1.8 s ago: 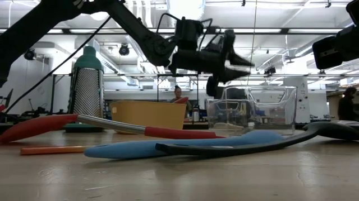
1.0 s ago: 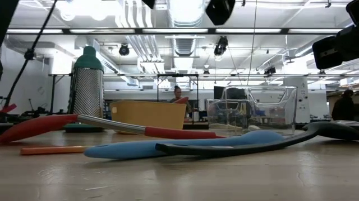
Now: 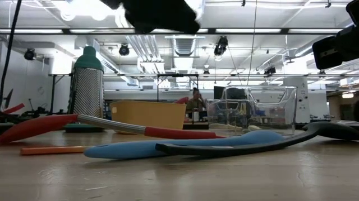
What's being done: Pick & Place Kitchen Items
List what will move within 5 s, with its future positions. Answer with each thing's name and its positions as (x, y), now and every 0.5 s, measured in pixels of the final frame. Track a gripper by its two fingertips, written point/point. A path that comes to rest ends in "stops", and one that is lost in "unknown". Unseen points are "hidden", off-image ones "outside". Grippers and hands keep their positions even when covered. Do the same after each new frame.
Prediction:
orange-handled metal knife: (118, 149) (118, 149) (118, 149) (118, 149) (122, 149) (127, 149) (132, 149) (130, 150) (117, 153) (115, 154) (107, 154)
black serving spoon: (275, 144) (275, 144) (275, 144) (275, 144) (288, 149) (291, 150) stops
robot's left gripper: (195, 31)/(192, 22) (112, 97)/(102, 97) (93, 130)/(81, 136) (85, 149)/(71, 156) (81, 154)/(77, 156) (93, 144)/(92, 145) (129, 125)/(124, 128) (138, 139)/(134, 143) (150, 134)/(145, 133) (98, 130)/(85, 132) (63, 144)/(50, 149)

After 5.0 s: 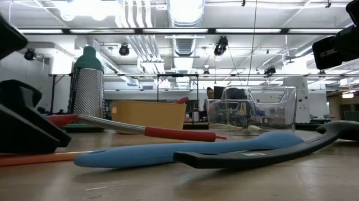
robot's left gripper: (63, 144)/(50, 149) (59, 125)/(48, 127) (60, 166)/(49, 176) (62, 168)/(53, 179) (60, 197)/outside (63, 185)/(59, 192) (53, 179)/(39, 198) (52, 196)/outside outside (62, 135)/(62, 135) (69, 117)/(68, 117)

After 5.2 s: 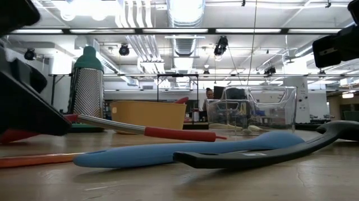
orange-handled metal knife: (104, 156) (104, 156) (104, 156) (104, 157) (108, 157) (111, 156) (122, 155) (133, 153) (137, 151) (141, 150) (144, 149)
blue silicone spoon: (188, 150) (188, 150) (188, 150) (188, 150) (185, 148) (181, 146) (181, 147) (181, 149) (175, 148) (169, 147) (166, 147)
robot's left gripper: (65, 129)/(65, 129) (123, 132)/(123, 132) (116, 155)/(116, 155) (98, 164)/(98, 164) (102, 133)/(102, 133) (88, 148)/(87, 147) (84, 173)/(83, 174) (104, 155)/(104, 155) (141, 127)/(141, 127) (135, 160)/(135, 160) (89, 179)/(89, 180)
robot's right gripper: (334, 43)/(333, 43) (334, 43)/(333, 43) (334, 43)/(333, 43) (331, 22)/(331, 22) (330, 13)/(330, 13) (330, 21)/(329, 21) (330, 19)/(329, 19) (326, 23)/(325, 23) (299, 30)/(299, 30) (289, 14)/(289, 14) (264, 2)/(263, 2)

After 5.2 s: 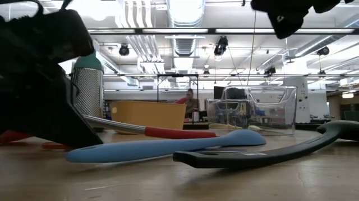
orange-handled metal knife: (144, 149) (144, 149) (143, 149) (137, 149) (123, 148) (122, 148) (123, 148) (125, 148) (127, 149) (137, 150) (153, 150)
blue silicone spoon: (166, 147) (166, 147) (166, 147) (167, 146) (165, 143) (165, 143) (165, 144) (164, 144) (164, 145) (156, 149) (165, 165)
black serving spoon: (292, 151) (292, 151) (292, 151) (292, 151) (292, 151) (292, 151) (292, 151) (292, 151) (292, 151) (292, 151) (320, 156)
robot's left gripper: (96, 150)/(95, 150) (101, 127)/(101, 127) (99, 135)/(99, 135) (91, 146)/(91, 146) (116, 115)/(116, 115) (110, 137)/(110, 137) (110, 141)/(110, 141) (116, 132)/(116, 132) (106, 138)/(106, 138) (104, 152)/(104, 152) (109, 146)/(109, 147)
robot's right gripper: (251, 6)/(251, 6) (232, 72)/(232, 73) (168, 126)/(168, 126) (222, 146)/(222, 146) (174, 104)/(174, 104) (171, 118)/(171, 117) (210, 150)/(210, 150) (159, 132)/(160, 132) (163, 149)/(163, 149) (175, 155)/(175, 154) (198, 143)/(198, 143)

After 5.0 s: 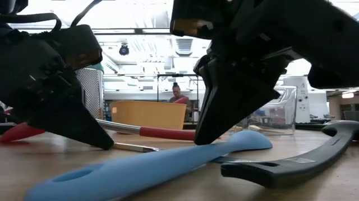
orange-handled metal knife: (153, 150) (163, 151) (179, 153) (188, 155) (183, 156) (165, 156) (147, 156) (130, 154) (113, 153) (88, 156) (34, 175)
blue silicone spoon: (165, 165) (164, 165) (229, 164) (275, 164) (277, 164) (232, 164) (188, 163) (184, 160) (180, 157) (235, 160) (238, 161)
black serving spoon: (320, 156) (320, 156) (334, 156) (347, 154) (356, 152) stops
robot's left gripper: (109, 146)/(109, 147) (157, 124)/(158, 123) (154, 159)/(155, 159) (147, 158)/(147, 158) (172, 130)/(171, 130) (162, 144)/(162, 144) (165, 134)/(165, 134) (147, 154)/(147, 154) (136, 170)/(136, 170) (116, 187)/(116, 188) outside
robot's right gripper: (198, 143)/(198, 143) (194, 140)/(194, 140) (215, 152)/(214, 151) (245, 154)/(245, 154) (219, 138)/(219, 138) (231, 150)/(231, 150) (188, 159)/(187, 159) (159, 150)/(159, 150) (205, 161)/(205, 161) (267, 155)/(267, 155) (225, 129)/(225, 129)

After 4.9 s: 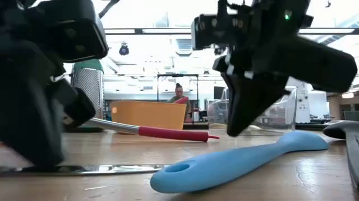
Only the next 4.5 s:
orange-handled metal knife: (36, 171) (26, 190) (27, 190) (31, 185) (31, 185) (31, 185) (31, 182) (28, 179) (22, 177) (15, 176)
robot's right gripper: (234, 137)/(234, 136) (174, 96)/(174, 96) (168, 92)/(168, 92) stops

